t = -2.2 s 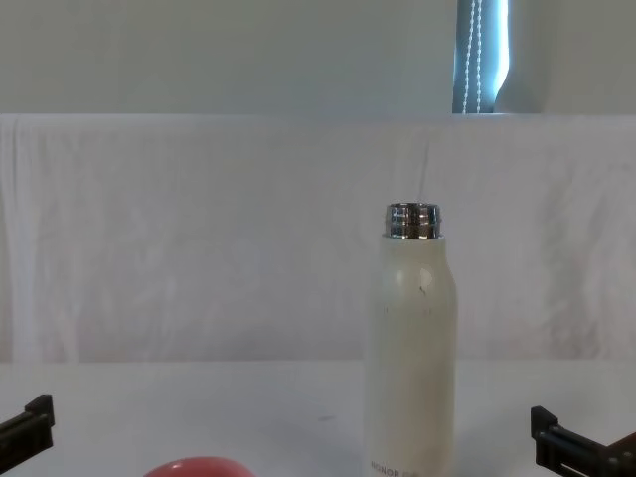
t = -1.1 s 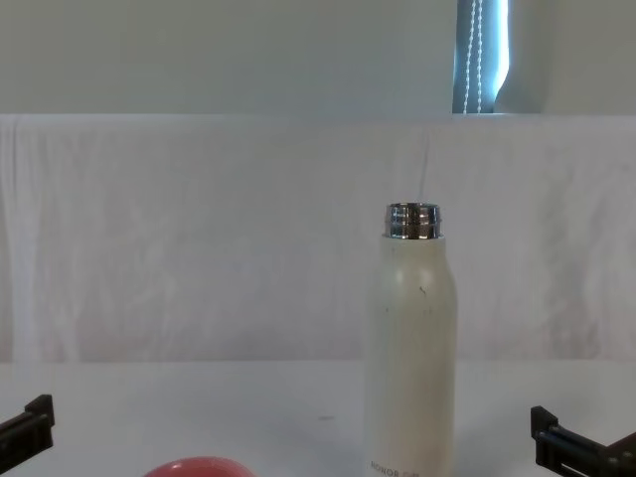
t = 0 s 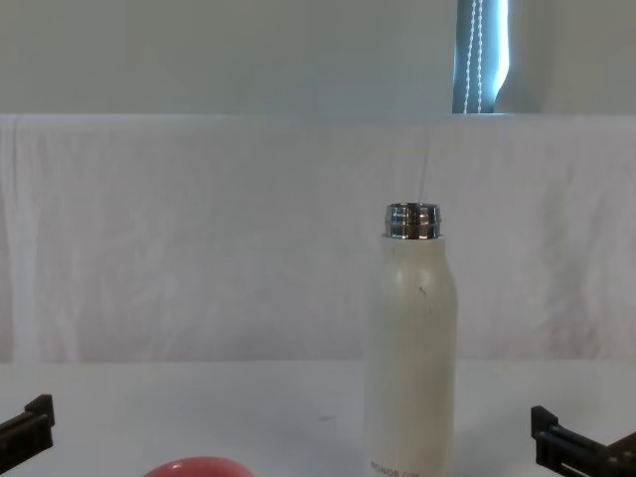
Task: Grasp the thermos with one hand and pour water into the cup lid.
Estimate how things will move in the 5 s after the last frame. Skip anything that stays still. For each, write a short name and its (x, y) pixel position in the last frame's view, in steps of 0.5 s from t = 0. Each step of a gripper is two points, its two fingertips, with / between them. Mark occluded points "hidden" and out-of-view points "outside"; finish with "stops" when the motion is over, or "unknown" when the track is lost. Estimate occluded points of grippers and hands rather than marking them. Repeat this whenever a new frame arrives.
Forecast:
robot's right gripper: (535, 400)/outside (508, 377)/(605, 366) (478, 365)/(569, 357) (448, 354)/(536, 347) (416, 348)/(503, 340) (394, 344)/(479, 336) (376, 338)/(460, 330) (364, 333)/(446, 327) (362, 331)/(442, 327) (354, 331)/(433, 326) (354, 342)/(432, 334)

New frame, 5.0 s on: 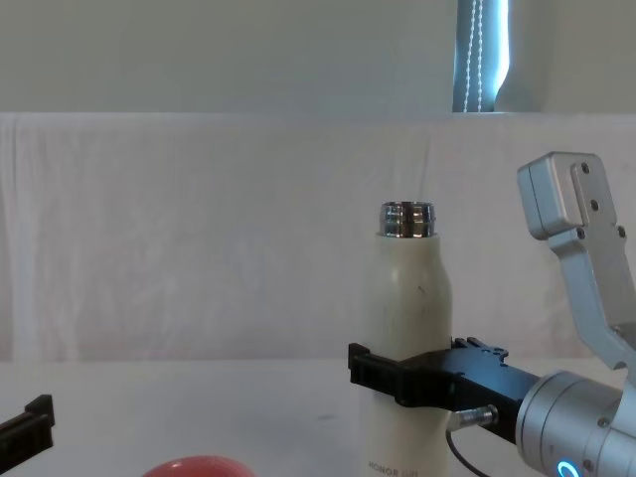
cream thermos bottle: (405, 362) (411, 358) (414, 321) (417, 310) (417, 309) (417, 310) (436, 319) (460, 329) (466, 343) (446, 355) (427, 359)
robot's right gripper: (354, 342)/(432, 334) (362, 336)/(436, 329) (364, 301)/(440, 292) (366, 291)/(442, 282) (366, 291)/(442, 282) (366, 291)/(442, 282) (383, 296)/(460, 282) (410, 305)/(490, 284) (407, 345)/(485, 296) (387, 369)/(457, 299) (375, 383)/(435, 298)

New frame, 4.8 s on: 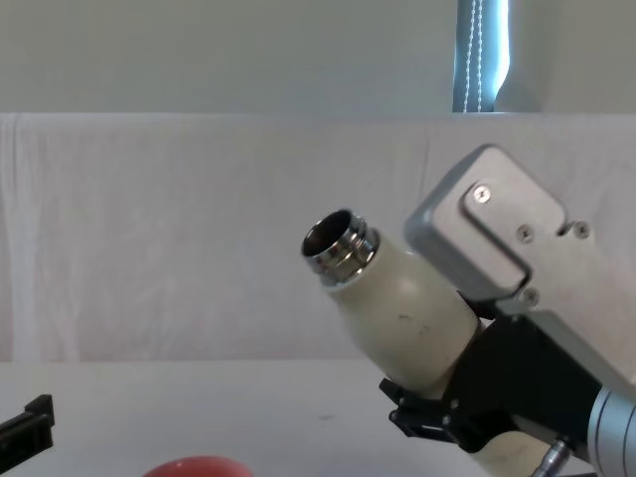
cream thermos bottle: (434, 358) (417, 361) (404, 366) (399, 366) (395, 370) (386, 374) (379, 383) (375, 381) (374, 373) (372, 359) (374, 351)
robot's right gripper: (377, 378)/(442, 298) (370, 393)/(423, 301) (364, 405)/(407, 306) (361, 420)/(391, 317) (360, 419)/(384, 315) (354, 423)/(374, 320) (350, 431)/(365, 328) (349, 428)/(359, 325) (349, 420)/(356, 318) (348, 405)/(355, 304) (352, 397)/(357, 295)

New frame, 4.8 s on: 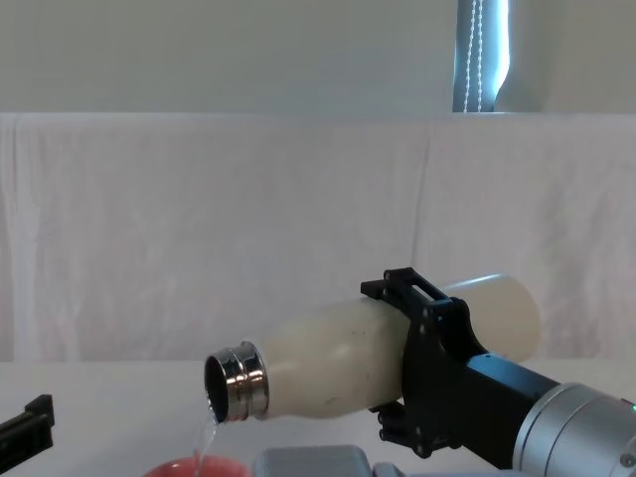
cream thermos bottle: (374, 353) (374, 349) (374, 347) (374, 346) (376, 346) (383, 338) (384, 334) (385, 330) (389, 321) (403, 294) (416, 287)
robot's right gripper: (351, 399)/(356, 297) (352, 398)/(356, 296) (351, 394)/(354, 292) (351, 393)/(354, 291) (350, 395)/(362, 292) (351, 389)/(371, 287) (350, 390)/(370, 287) (349, 390)/(369, 286) (350, 372)/(382, 271) (355, 328)/(415, 244) (361, 291)/(437, 236)

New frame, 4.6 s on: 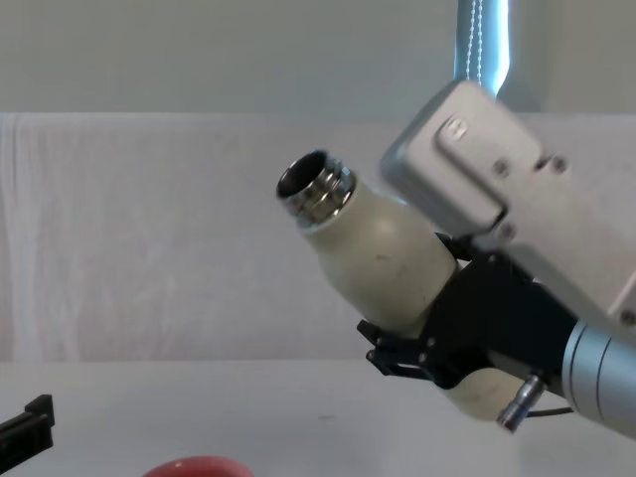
cream thermos bottle: (405, 288) (419, 287) (432, 286) (437, 298) (438, 313) (434, 322) (428, 330) (422, 338) (416, 348) (413, 357) (412, 361)
robot's right gripper: (356, 318)/(422, 241) (363, 286)/(441, 236) (377, 274)/(457, 248) (381, 282)/(459, 273) (383, 293)/(459, 286) (379, 304)/(453, 293) (377, 308)/(448, 300) (372, 317)/(444, 310) (366, 330)/(438, 323) (364, 336)/(436, 328) (363, 344)/(435, 336)

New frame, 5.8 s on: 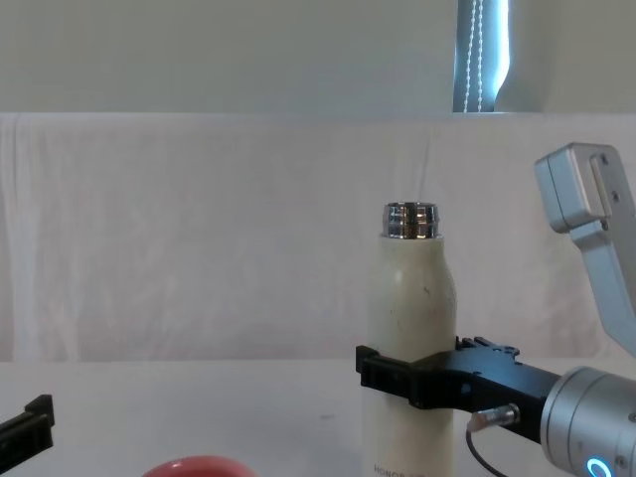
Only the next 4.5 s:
robot's right gripper: (362, 345)/(437, 335) (383, 351)/(461, 342) (406, 355)/(486, 346) (445, 362)/(531, 349) (485, 391)/(579, 370) (498, 427)/(594, 404) (494, 447)/(590, 422) stops

